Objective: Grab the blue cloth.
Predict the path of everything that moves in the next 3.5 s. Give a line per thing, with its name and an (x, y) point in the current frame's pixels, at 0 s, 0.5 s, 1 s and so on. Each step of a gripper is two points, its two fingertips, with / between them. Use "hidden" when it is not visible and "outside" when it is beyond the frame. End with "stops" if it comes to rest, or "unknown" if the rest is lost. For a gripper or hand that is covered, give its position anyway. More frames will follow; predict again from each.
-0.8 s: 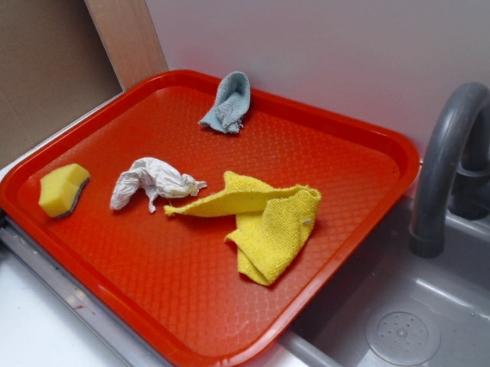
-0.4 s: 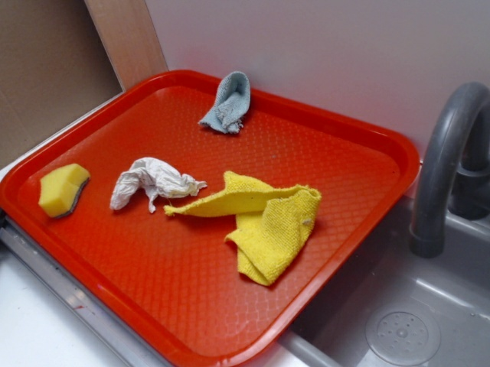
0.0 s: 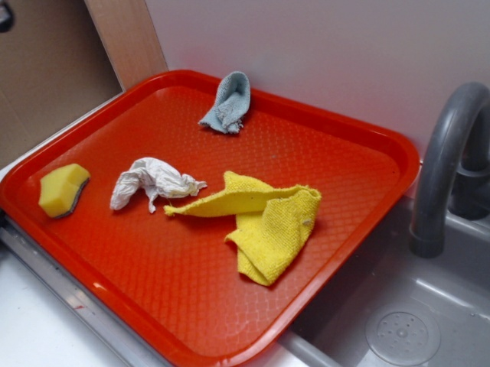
blue cloth: (228, 105) (228, 105) (228, 105) (228, 106) (227, 107) (205, 95) (170, 74) (136, 52)
robot's right gripper: outside/(5, 24) (95, 42)/(133, 47) (166, 78)/(205, 87) (194, 93)/(233, 97) (216, 108)/(252, 110) (221, 112)/(245, 116) (192, 108)/(207, 112) (146, 56)/(161, 57)

